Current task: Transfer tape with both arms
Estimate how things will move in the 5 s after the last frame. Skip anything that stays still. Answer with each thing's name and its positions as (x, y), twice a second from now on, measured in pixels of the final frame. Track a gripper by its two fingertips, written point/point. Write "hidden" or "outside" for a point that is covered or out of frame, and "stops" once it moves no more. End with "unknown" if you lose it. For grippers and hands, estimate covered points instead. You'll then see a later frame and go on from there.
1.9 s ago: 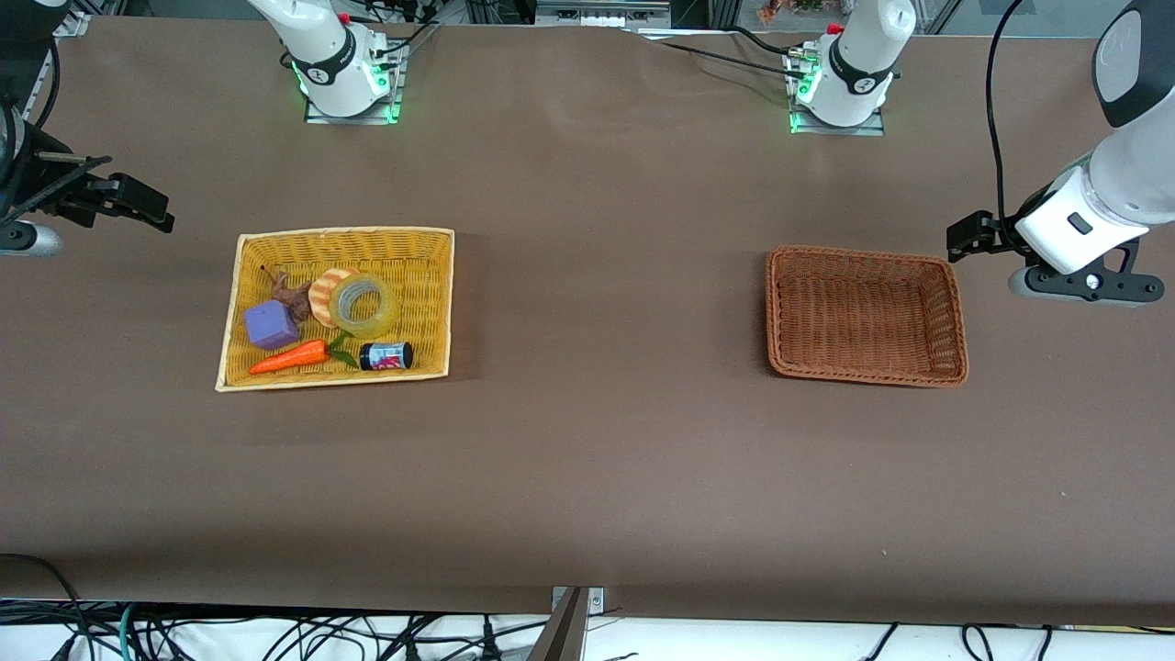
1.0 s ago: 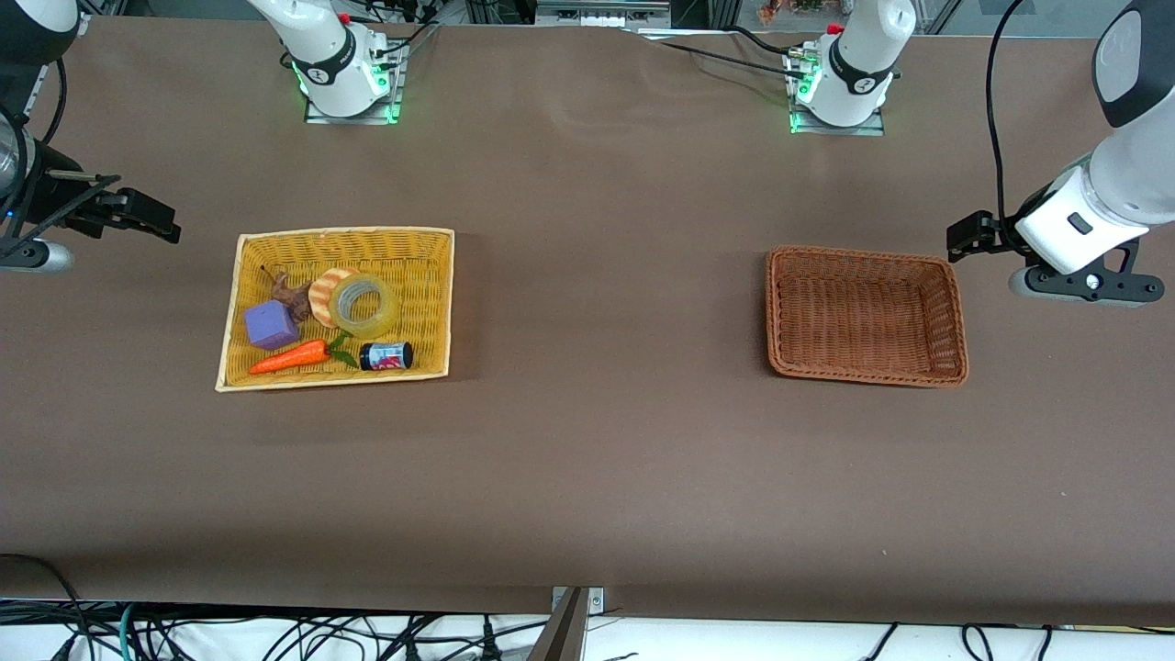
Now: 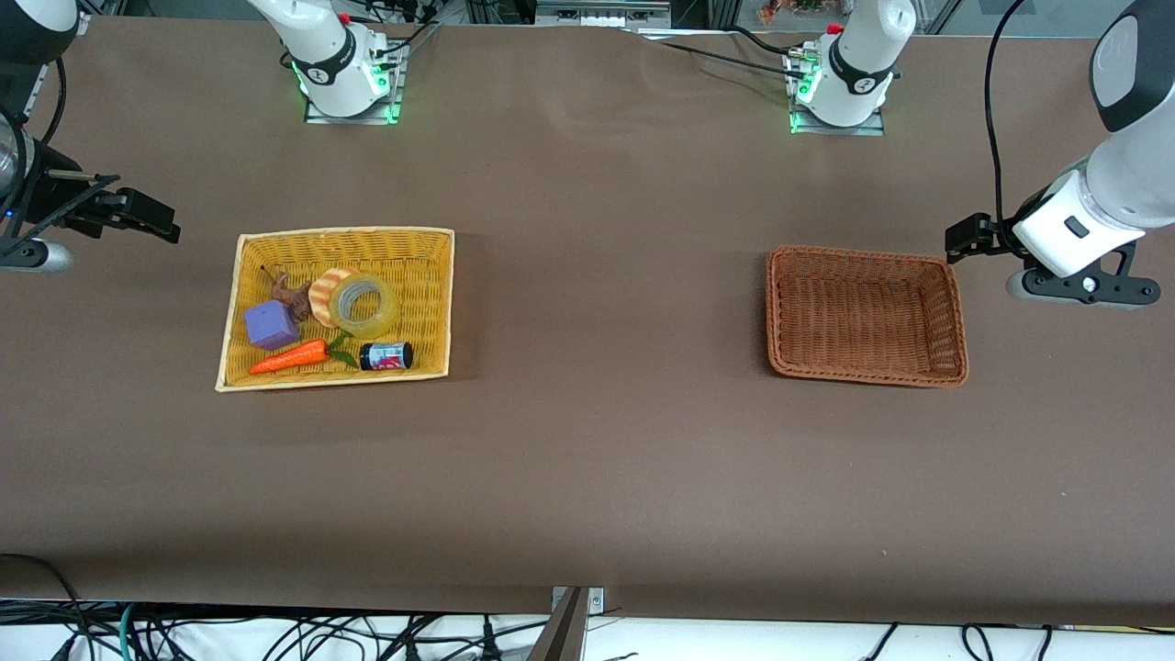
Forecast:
yellow tape roll: (364, 305) (364, 305) (364, 305) (364, 305) (364, 305) (364, 305) (364, 305) (364, 305) (365, 304) (376, 295) (448, 274)
robot's left gripper: (951, 256)/(1022, 263) (958, 255)/(1027, 264) (963, 256)/(1031, 266) (952, 258)/(1020, 269) (953, 259)/(1021, 269) (956, 259)/(1026, 269) (971, 252)/(1044, 263) stops
robot's right gripper: (103, 231)/(174, 236) (103, 231)/(173, 236) (103, 231)/(173, 236) (117, 244)/(184, 249) (216, 278)/(277, 281) (335, 297)/(386, 302) (355, 292)/(402, 296) (366, 300)/(410, 303) (389, 304)/(402, 305) (388, 298)/(399, 298) (477, 279)/(489, 280)

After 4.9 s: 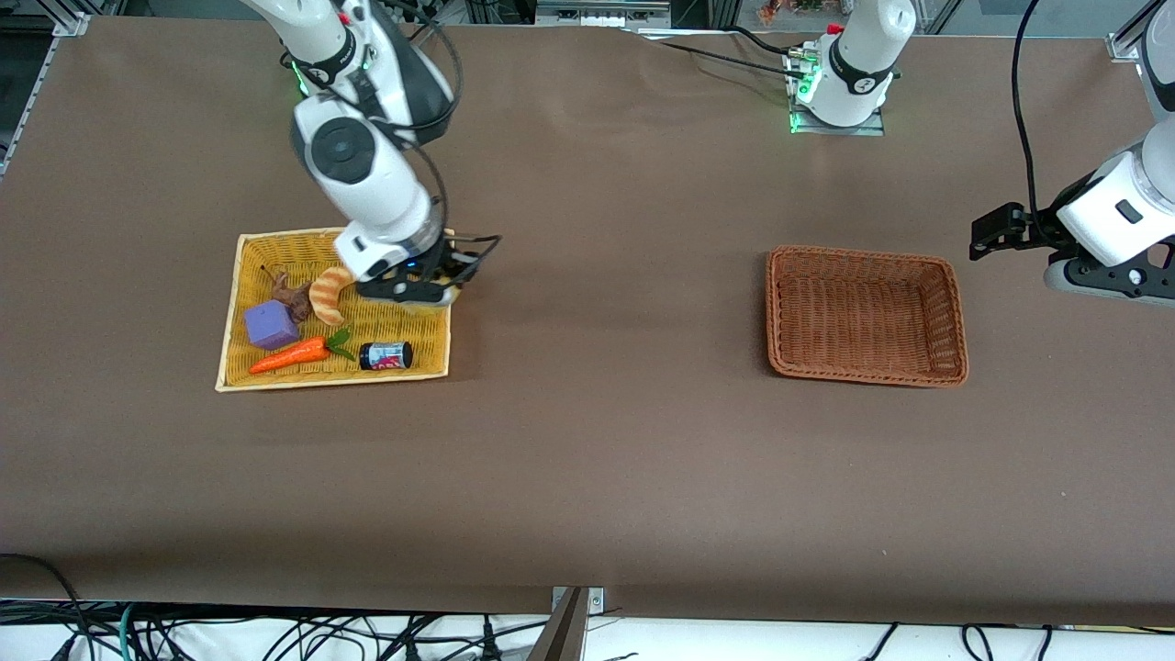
yellow tape roll: (424, 274) (530, 276) (589, 276) (599, 276) (600, 277) (600, 277) (600, 277) (600, 277) (600, 277) (630, 283) (674, 292)
robot's left gripper: (974, 252)/(1047, 263) (975, 252)/(1047, 263) (975, 253)/(1048, 264) (973, 255)/(1045, 265) (971, 256)/(1043, 267) (906, 259)/(973, 271) (737, 279)/(796, 286) (644, 280)/(695, 285) (600, 263)/(646, 267) (603, 269)/(634, 270) (624, 278)/(634, 278)
robot's right gripper: (449, 283)/(461, 284) (565, 279)/(577, 281) (613, 274)/(623, 277) (618, 281)/(629, 284) (608, 286)/(641, 293) (496, 289)/(555, 296) (276, 298)/(348, 299) (134, 299)/(208, 301) (116, 296)/(189, 299) (95, 296)/(165, 299) (48, 222)/(120, 228)

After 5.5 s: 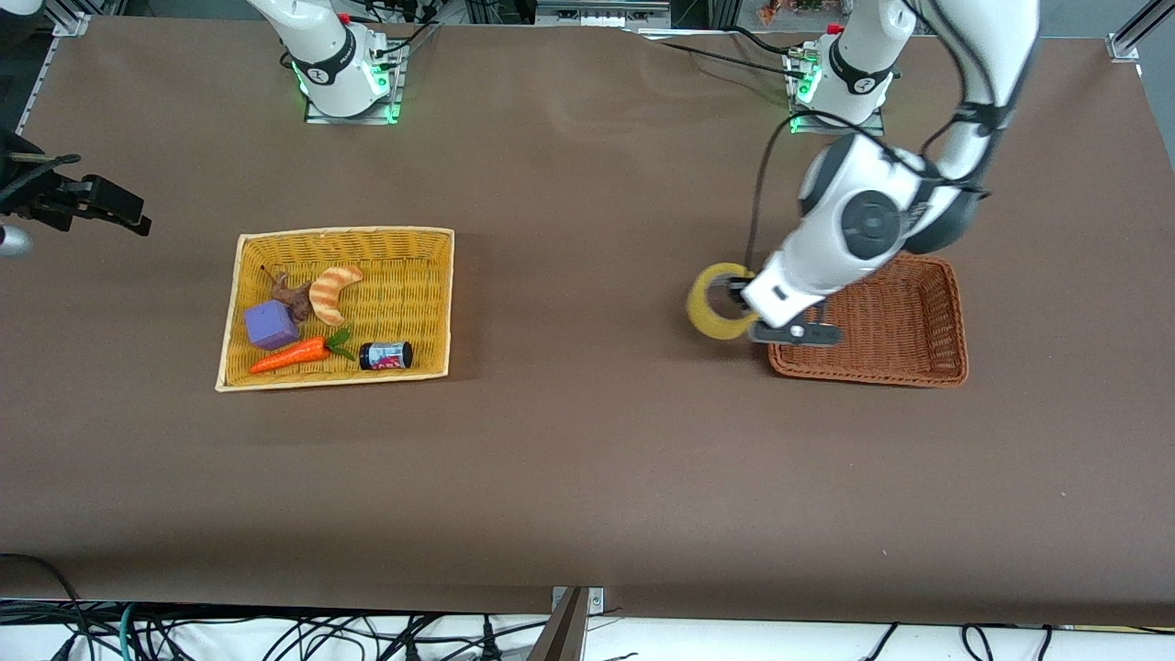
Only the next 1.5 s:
yellow tape roll: (722, 301) (828, 299) stops
robot's left gripper: (743, 302)/(755, 303) (847, 306)/(858, 309) (846, 308)/(858, 311) (839, 308)/(872, 316)

